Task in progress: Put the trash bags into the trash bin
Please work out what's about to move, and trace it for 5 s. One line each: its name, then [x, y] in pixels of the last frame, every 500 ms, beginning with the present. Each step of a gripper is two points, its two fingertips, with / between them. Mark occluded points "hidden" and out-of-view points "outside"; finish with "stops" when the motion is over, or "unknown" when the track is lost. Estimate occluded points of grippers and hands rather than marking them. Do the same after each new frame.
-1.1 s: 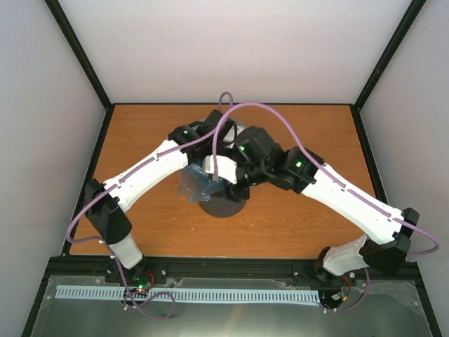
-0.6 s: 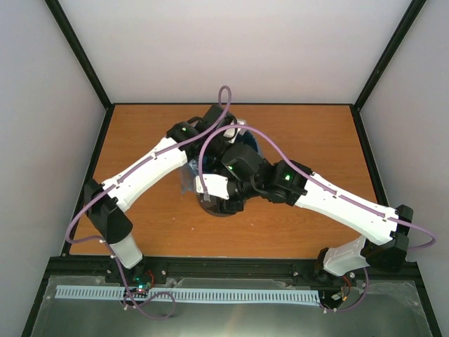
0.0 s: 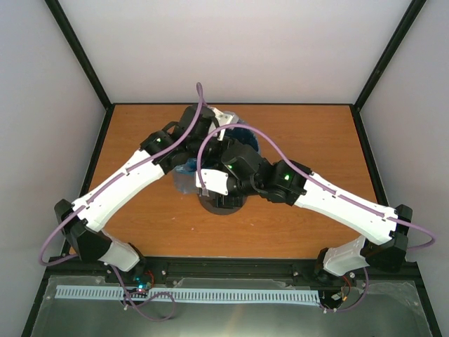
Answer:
robot's left gripper: [236, 148]/[246, 152] [247, 136]/[258, 143] [246, 104]/[262, 115] [159, 118]/[181, 119] [154, 164]/[171, 163] [177, 175]/[189, 183] [194, 175]/[195, 175] [185, 179]/[188, 179] [180, 174]/[186, 170] [189, 170]/[189, 170] [185, 185]/[188, 183]
robot's right gripper: [208, 200]/[209, 177] [209, 199]/[210, 176] [212, 194]/[214, 167] [274, 148]/[291, 128] [280, 165]/[291, 151] [262, 171]/[269, 156] [258, 162]/[258, 161] [260, 159]/[260, 159] [266, 162]/[267, 161] [265, 161]/[267, 159] [265, 158]/[266, 156]

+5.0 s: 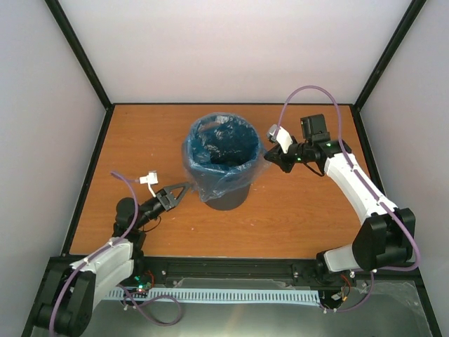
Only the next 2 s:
blue plastic trash bag: [224, 155] [224, 153] [228, 146] [232, 142] [233, 143]
dark gray trash bin: [223, 161] [224, 161] [228, 155] [233, 150] [234, 149]
robot's left gripper: [186, 185]/[189, 184] [194, 187]/[193, 184] [201, 167]/[200, 167] [208, 169]/[208, 169] [204, 169]/[205, 169]
robot's right gripper: [265, 158]/[266, 156] [263, 159]/[265, 157] [263, 158]/[264, 156] [266, 155]/[267, 154] [267, 156]/[273, 149]

